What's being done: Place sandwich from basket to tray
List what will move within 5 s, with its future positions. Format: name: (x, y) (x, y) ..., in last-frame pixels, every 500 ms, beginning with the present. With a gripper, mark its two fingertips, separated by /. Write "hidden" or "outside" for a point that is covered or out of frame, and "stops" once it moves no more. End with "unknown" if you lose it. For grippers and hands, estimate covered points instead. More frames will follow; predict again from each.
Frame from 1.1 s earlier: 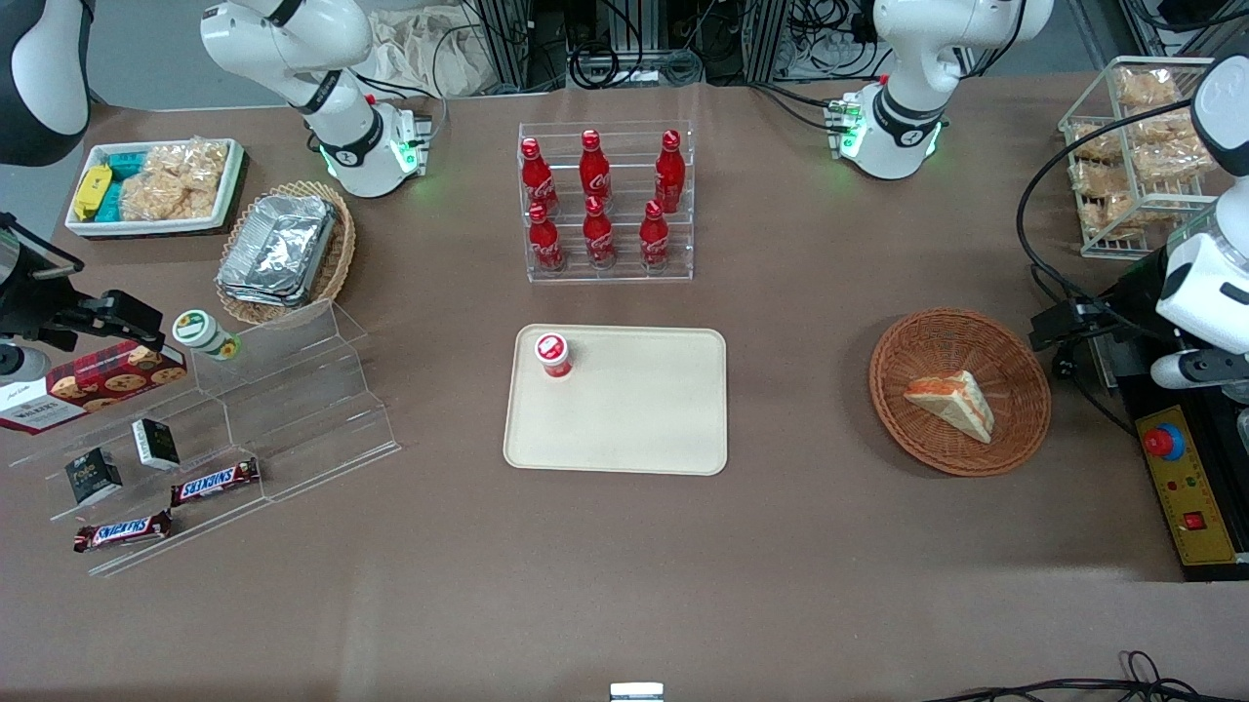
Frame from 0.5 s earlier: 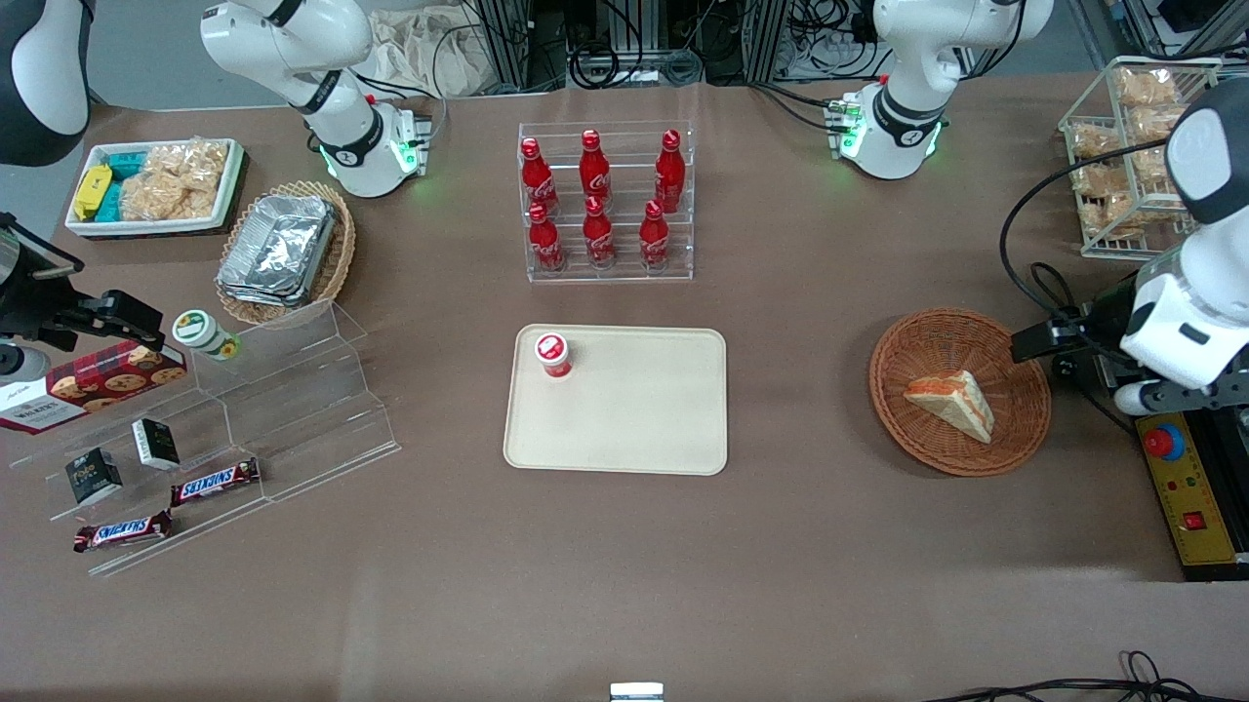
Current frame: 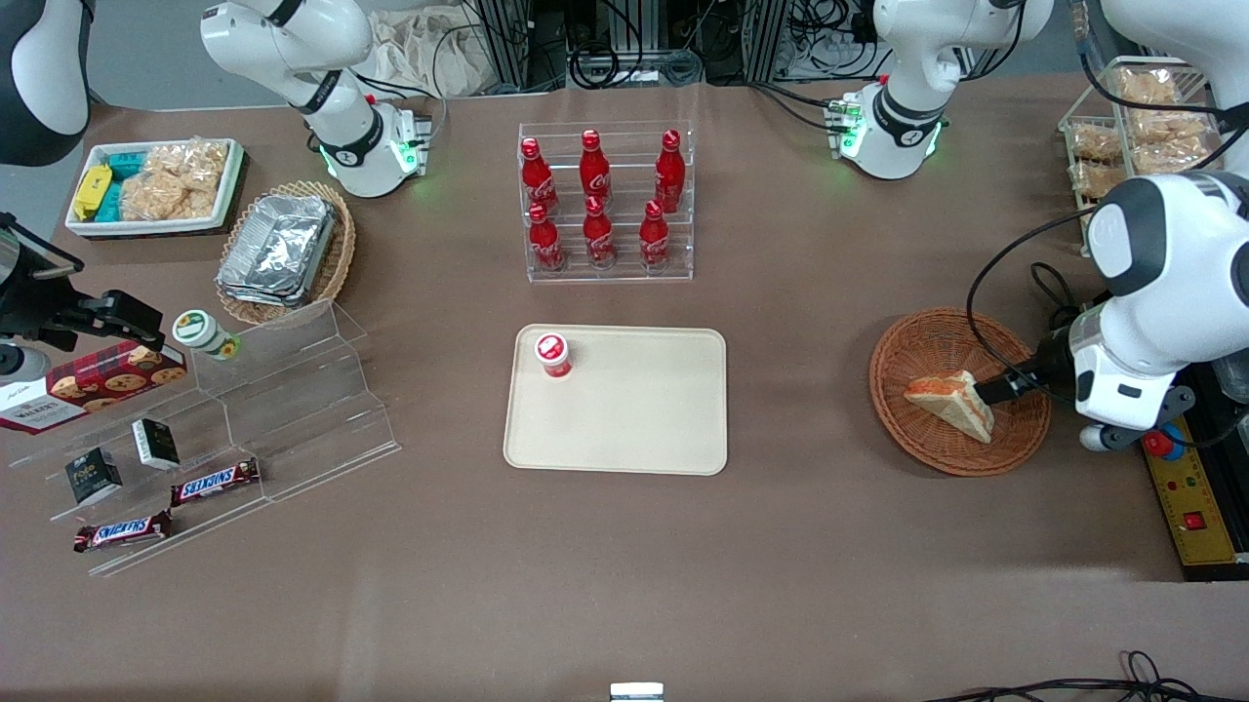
wrapped triangular sandwich: (952, 404) (952, 404) (952, 404) (951, 403) (951, 401) (977, 398) (988, 392) (872, 403) (757, 414) (687, 421) (687, 421)
gripper: (987, 404)/(1037, 375) (989, 433)/(1007, 382) (980, 439)/(993, 388) (963, 433)/(975, 384) (958, 419)/(965, 398) (990, 404)/(995, 393) (985, 381)/(997, 374) (832, 396)/(846, 395) (719, 434)/(731, 434) (675, 415)/(686, 415) (683, 416)/(697, 414)

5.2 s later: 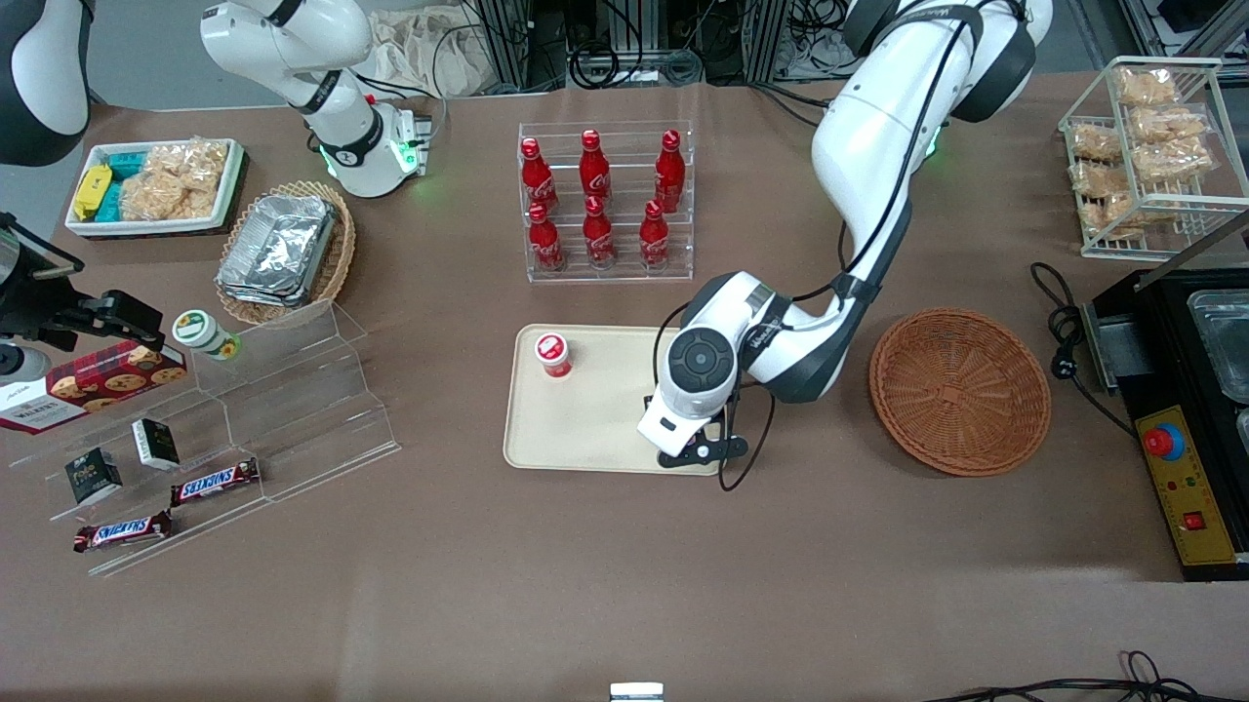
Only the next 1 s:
gripper: (675, 418)/(704, 412) (722, 410)/(783, 394) (862, 384)/(931, 369)

